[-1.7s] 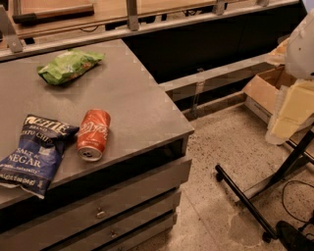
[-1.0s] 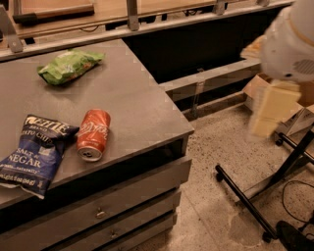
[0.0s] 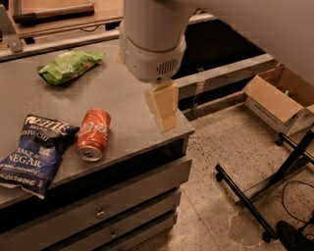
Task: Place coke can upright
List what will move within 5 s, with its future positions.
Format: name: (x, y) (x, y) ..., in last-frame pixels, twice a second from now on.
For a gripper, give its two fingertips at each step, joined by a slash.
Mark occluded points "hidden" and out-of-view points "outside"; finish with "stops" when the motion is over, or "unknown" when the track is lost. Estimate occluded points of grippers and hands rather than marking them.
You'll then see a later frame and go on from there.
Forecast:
red coke can: (94, 135) (94, 135) (94, 135) (94, 135) (94, 135) (94, 135) (94, 135) (94, 135) (94, 135) (93, 134) (88, 128)
robot gripper: (116, 59)/(165, 133) (110, 59)/(162, 130) (87, 69)/(143, 128) (62, 80)/(126, 127) (60, 87)/(128, 128) (58, 98)/(131, 131) (53, 116)/(131, 135) (51, 131)/(132, 140) (63, 142)/(121, 147) (72, 146)/(109, 149) (66, 138)/(104, 144)

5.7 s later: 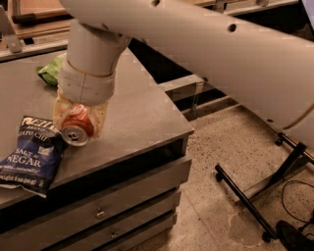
red coke can: (81, 121) (90, 92) (92, 84) (107, 86) (114, 86) (117, 87) (117, 95) (114, 99) (113, 102) (110, 96) (114, 97)
robot gripper: (57, 127)/(96, 137) (66, 91)/(99, 112) (68, 80)/(100, 106) (85, 73)/(108, 103) (95, 69)/(112, 101) (101, 67)/(114, 99) (104, 73)/(112, 105) (104, 77)/(110, 109) (104, 79)/(108, 110) (103, 72)/(102, 100) (108, 73)/(105, 99)

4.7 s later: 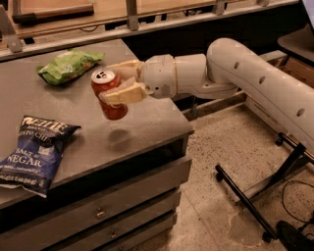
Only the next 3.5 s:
red coke can: (109, 94) (117, 98) (124, 103) (125, 104) (126, 105) stops
robot gripper: (103, 70)/(100, 97) (110, 75)/(107, 101) (118, 80)/(114, 105) (121, 75)/(117, 113) (125, 71)/(119, 121) (131, 65)/(127, 125) (141, 57)/(145, 122) (143, 55)/(148, 122)

